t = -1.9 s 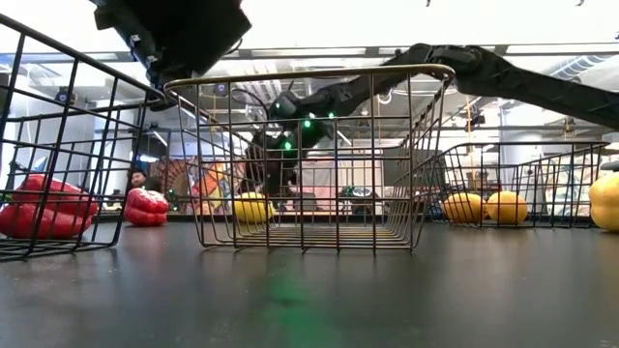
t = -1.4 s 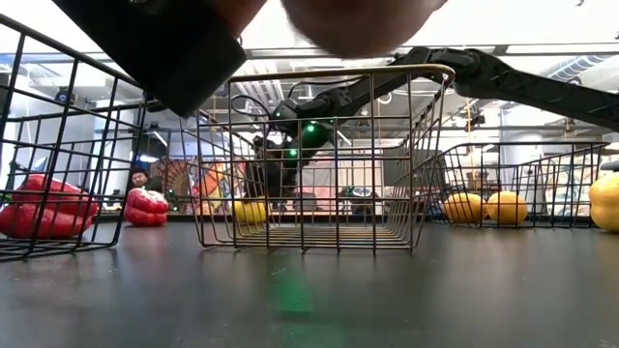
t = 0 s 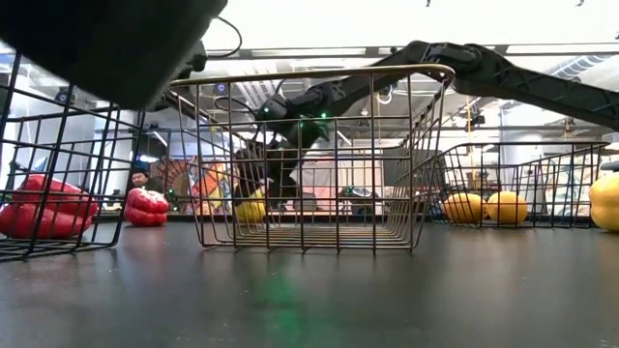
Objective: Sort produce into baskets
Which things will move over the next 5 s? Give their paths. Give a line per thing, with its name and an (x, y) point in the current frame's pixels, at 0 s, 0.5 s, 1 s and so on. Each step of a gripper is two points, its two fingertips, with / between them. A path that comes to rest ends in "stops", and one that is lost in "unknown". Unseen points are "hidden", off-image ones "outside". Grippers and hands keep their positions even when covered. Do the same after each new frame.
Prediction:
yellow lemon: (252, 207) (256, 202) (307, 120) (404, 91) (436, 129) (467, 167) (498, 205) stops
left gripper: (155, 109)/(184, 102) (156, 107)/(184, 101) (176, 99)/(208, 90) (201, 95)/(230, 85) (200, 97)/(229, 88) (199, 100)/(228, 91) (198, 102)/(227, 94) (195, 102)/(223, 93) (190, 132)/(217, 122) (159, 166)/(186, 158) (133, 170)/(176, 165)
right gripper: (237, 204)/(272, 207) (243, 199)/(277, 208) (293, 116)/(324, 122) (385, 95)/(422, 85) (415, 126)/(453, 121) (445, 158)/(485, 158) (475, 189)/(516, 194) (454, 166)/(500, 161) (376, 67)/(412, 97) (362, 54)/(403, 80) (372, 79)/(404, 102)

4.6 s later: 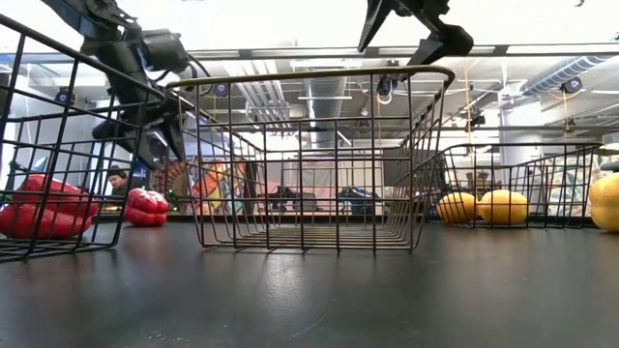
red bell pepper: (146, 208) (147, 208) (151, 208) (164, 208) (164, 208) (165, 208) (169, 208) (173, 206) (196, 182) (254, 110) (298, 95)
red bell pepper: (47, 208) (47, 208) (47, 208) (56, 208) (58, 207) (58, 207) (61, 207) stops
left gripper: (155, 170)/(182, 162) (130, 172)/(176, 168) (110, 189)/(177, 185) (123, 198)/(190, 191) (135, 202)/(196, 191) (138, 209)/(194, 201) (152, 221)/(195, 216) (156, 224)/(197, 216) (179, 198)/(217, 190) (235, 118)/(269, 117) (273, 109)/(311, 107)
right gripper: (360, 52)/(402, 77) (373, 82)/(404, 104) (377, 100)/(404, 112) (375, 109)/(396, 115) (372, 112)/(393, 118) (371, 116)/(391, 125) (370, 116)/(389, 127) (369, 116)/(388, 126) (374, 113)/(392, 122) (378, 97)/(393, 110) (375, 58)/(404, 76)

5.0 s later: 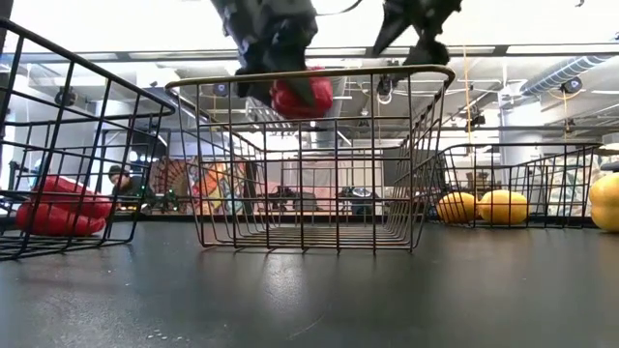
red bell pepper: (301, 94) (323, 154) (337, 190) (339, 205) stops
left gripper: (276, 108)/(313, 106) (298, 163)/(328, 174) (309, 189)/(339, 211) (317, 193)/(346, 210) (325, 159)/(355, 150) (360, 93)/(398, 57) (366, 77)/(406, 28) (360, 71)/(404, 21) (348, 73)/(391, 41) outside outside
right gripper: (374, 55)/(404, 73) (389, 30)/(423, 64) (432, 31)/(466, 66) (548, 26)/(587, 56) outside outside outside outside outside outside outside

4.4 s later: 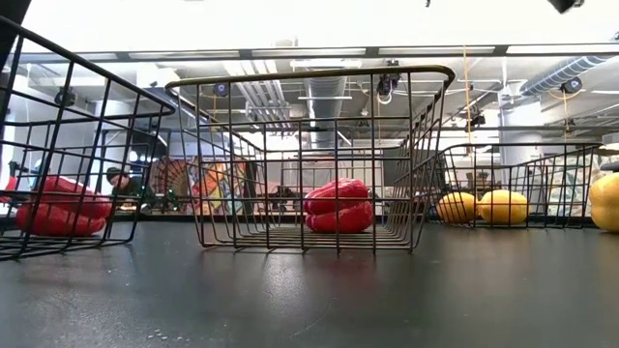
red bell pepper: (339, 206) (339, 206) (339, 206) (340, 206) (353, 205) (358, 205) stops
red bell pepper: (64, 207) (64, 207) (64, 207) (64, 207) (64, 207) (64, 207) (64, 207) (64, 207) (61, 208) (58, 205) (106, 165)
red bell pepper: hidden hidden (316, 138) (317, 157) (324, 181) (326, 192) stops
left gripper: outside outside outside outside outside outside (106, 137)/(131, 130) (86, 176)/(105, 164) (69, 209)/(89, 195) (60, 220)/(84, 200) (100, 178)/(126, 164)
right gripper: outside outside (280, 149)/(356, 140) (287, 165)/(354, 153) (296, 183)/(357, 167) (289, 132)/(335, 132) (271, 36)/(298, 66) (271, 23)/(294, 59) (273, 26)/(297, 62) (282, 31)/(304, 65) (330, 29)/(346, 54)

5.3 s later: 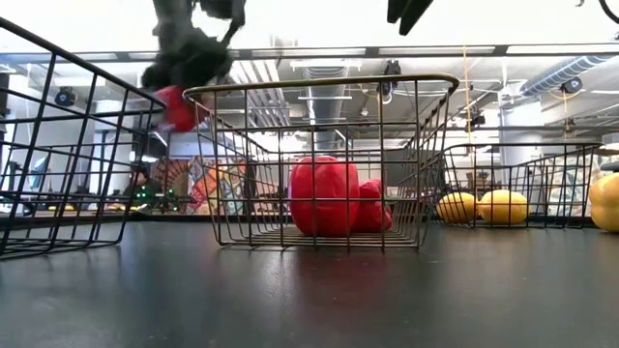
red bell pepper: (180, 108) (228, 125) (276, 142) (307, 166) (314, 199) (315, 206) stops
yellow bell pepper: (611, 202) (611, 202) (611, 202) (611, 202) (611, 202) (610, 202) (610, 201) (579, 199) (549, 201) stops
left gripper: (166, 108)/(192, 111) (209, 122)/(246, 125) (253, 135)/(300, 139) (274, 140)/(323, 142) (264, 132)/(300, 128) (263, 132)/(293, 127) (264, 133)/(292, 128) (264, 131)/(294, 126) (260, 128)/(289, 118) (269, 127)/(299, 114) (281, 128)/(314, 114)
right gripper: (392, 22)/(403, 35) (417, 43)/(432, 52) (443, 63)/(460, 70) (486, 93)/(508, 102) (557, 136)/(586, 158) (580, 154)/(608, 173) (592, 164)/(616, 177) (549, 111)/(556, 113) (549, 140)/(560, 147) (548, 127)/(558, 131) (544, 114)/(556, 112)

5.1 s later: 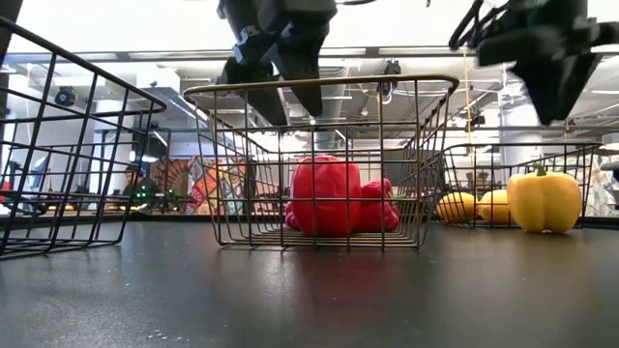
yellow bell pepper: (545, 202) (545, 202) (547, 202) (532, 196) (526, 192) (549, 200) (558, 198) (547, 203) (550, 203) (546, 203) (543, 204)
left gripper: (284, 130)/(317, 117) (286, 135)/(320, 121) (290, 136)/(326, 118) (292, 123)/(326, 96) (292, 109)/(324, 78) (282, 97)/(311, 75) (276, 96)/(305, 78) (279, 96)/(309, 78) stops
right gripper: (545, 124)/(562, 120) (535, 167)/(559, 158) (541, 174)/(549, 172) (531, 165)/(540, 164) (521, 156)/(529, 156) (516, 149)/(522, 148) (536, 141)/(544, 140) (538, 147)/(555, 151) (528, 153)/(586, 156) (518, 166)/(583, 167) (508, 179)/(580, 178)

